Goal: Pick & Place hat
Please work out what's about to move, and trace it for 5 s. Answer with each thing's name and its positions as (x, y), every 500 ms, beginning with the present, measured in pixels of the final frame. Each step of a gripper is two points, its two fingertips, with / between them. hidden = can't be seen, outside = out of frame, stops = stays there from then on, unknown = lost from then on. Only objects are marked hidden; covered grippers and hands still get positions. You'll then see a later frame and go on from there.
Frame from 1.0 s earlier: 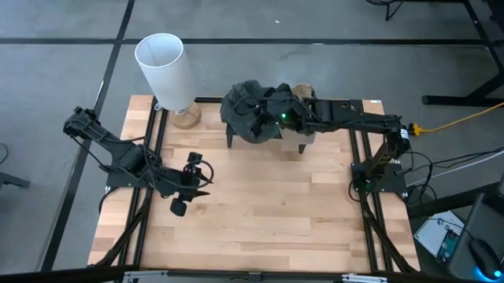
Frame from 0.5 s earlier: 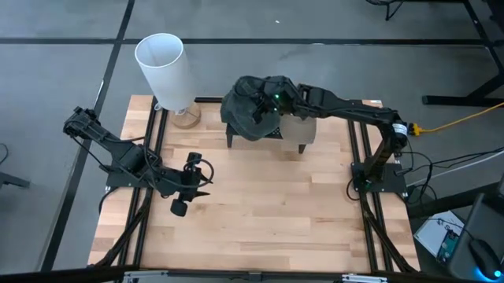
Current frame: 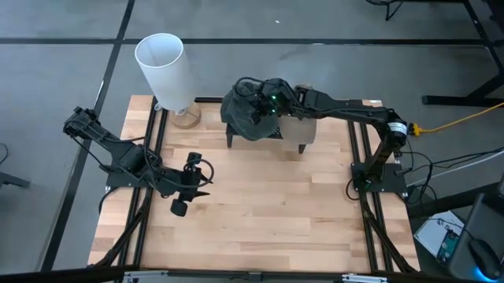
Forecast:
robot's left gripper: (213, 184)/(210, 193) (213, 184)/(210, 193) (213, 184)/(210, 193) (213, 184)/(210, 193) (213, 184)/(210, 193) (213, 188)/(209, 197) (211, 198)/(206, 207) (202, 204)/(196, 212) (188, 197)/(181, 204) (181, 190)/(174, 197) (174, 183)/(167, 190)
robot's right gripper: (251, 102)/(252, 102) (248, 101)/(253, 97) (241, 100)/(254, 88) (248, 97)/(250, 96) (244, 99)/(246, 97) (246, 122)/(247, 120) (250, 173)/(250, 171) (272, 185)/(271, 183) (296, 192)/(295, 190) (310, 186)/(309, 184) (312, 178)/(311, 176)

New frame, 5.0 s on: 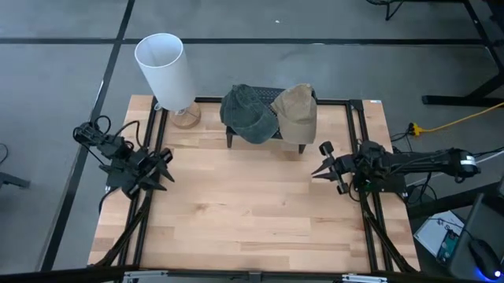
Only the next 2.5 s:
robot's left gripper: (174, 183)/(167, 190) (172, 186)/(165, 193) (181, 190)/(174, 197) (189, 176)/(184, 184) (196, 162)/(192, 170) (195, 167)/(191, 174)

